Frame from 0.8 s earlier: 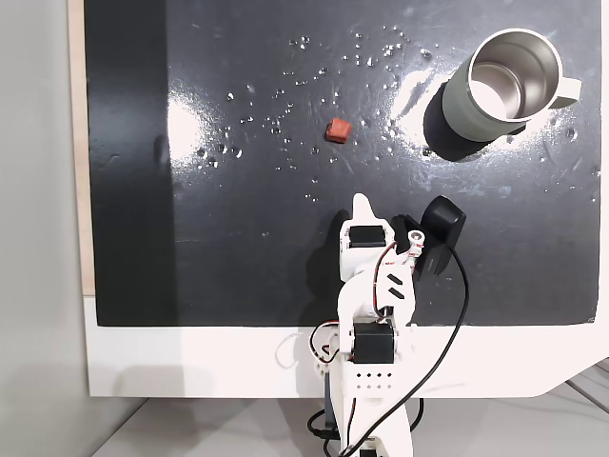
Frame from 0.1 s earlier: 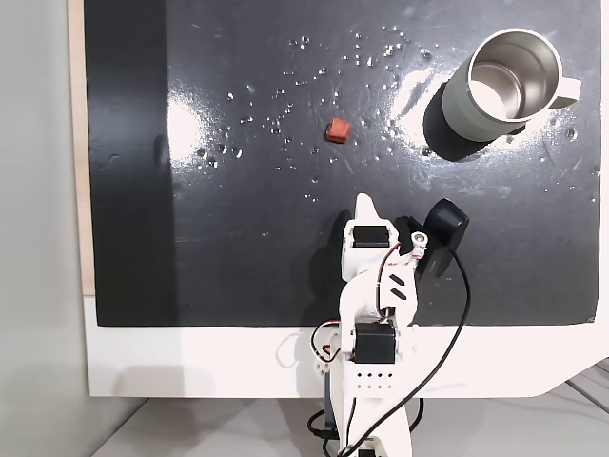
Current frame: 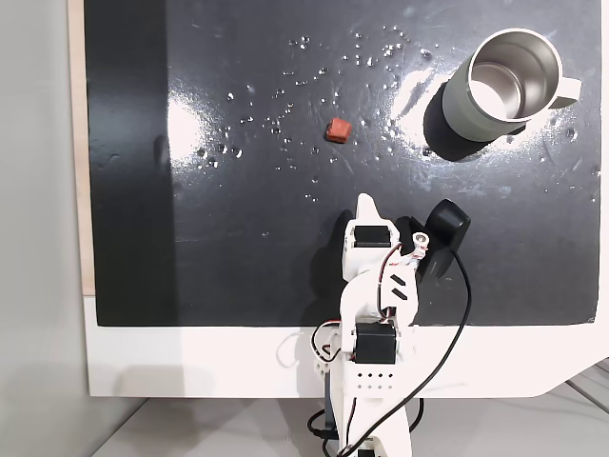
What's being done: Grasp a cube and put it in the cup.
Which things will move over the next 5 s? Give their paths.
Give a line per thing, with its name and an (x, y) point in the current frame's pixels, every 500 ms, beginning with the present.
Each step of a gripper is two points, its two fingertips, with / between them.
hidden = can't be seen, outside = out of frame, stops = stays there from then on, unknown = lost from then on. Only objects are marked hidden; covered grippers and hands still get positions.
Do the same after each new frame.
gripper: (369, 199)/(369, 199) (369, 148)/(369, 148) (334, 111)/(334, 111) (320, 125)/(320, 125) (328, 130)/(328, 130) (340, 131)/(344, 121) (337, 138)/(353, 101) (342, 141)/(358, 105) (340, 142)/(355, 106) (337, 144)/(346, 120) (336, 142)/(341, 129)

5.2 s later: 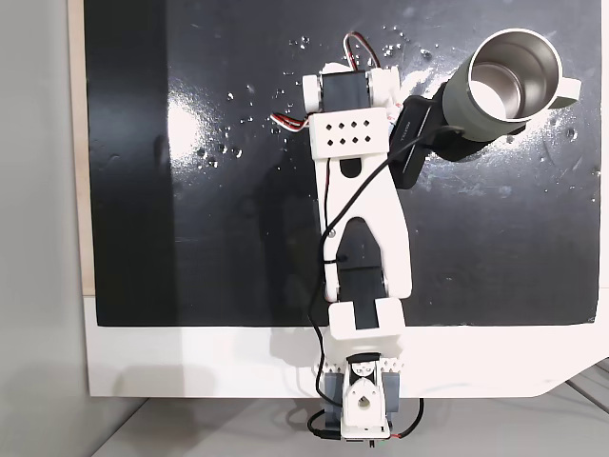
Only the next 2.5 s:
small red cube: hidden hidden (442, 83) (488, 80) hidden hidden
gripper: (335, 126)/(340, 112) (337, 101)/(343, 84) (444, 93)/(457, 76) (507, 97)/(521, 81) (509, 87)/(521, 72) (514, 87)/(543, 52)

